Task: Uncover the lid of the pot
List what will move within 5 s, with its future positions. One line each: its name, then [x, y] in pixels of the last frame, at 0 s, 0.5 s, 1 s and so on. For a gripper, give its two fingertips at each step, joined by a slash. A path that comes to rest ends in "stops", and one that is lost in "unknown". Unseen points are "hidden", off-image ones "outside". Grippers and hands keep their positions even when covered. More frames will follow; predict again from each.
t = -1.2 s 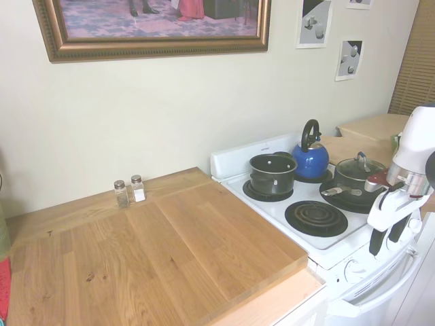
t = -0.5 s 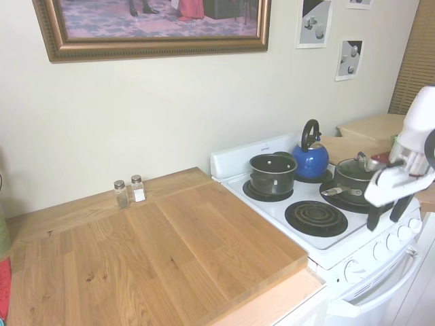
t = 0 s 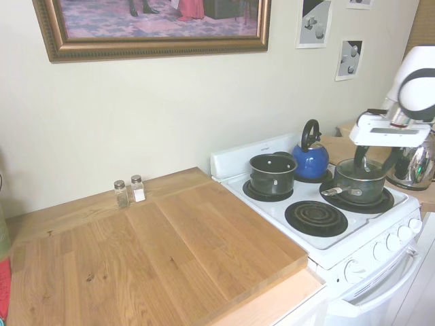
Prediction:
glass pot lid with metal handle: [360, 169] [360, 169] [360, 169] [361, 169] [362, 168] [369, 161] [376, 146] [355, 154] [308, 191] [261, 227] [245, 242]
robot gripper: [358, 168]/[383, 171] [349, 163]/[374, 167] [352, 162]/[376, 164] [356, 161]/[369, 162] [359, 160]/[364, 161] [367, 153]/[372, 153] [373, 136]/[380, 136] [351, 144]/[358, 142] [305, 181]/[311, 179] [259, 218]/[264, 215] [243, 233]/[248, 229]

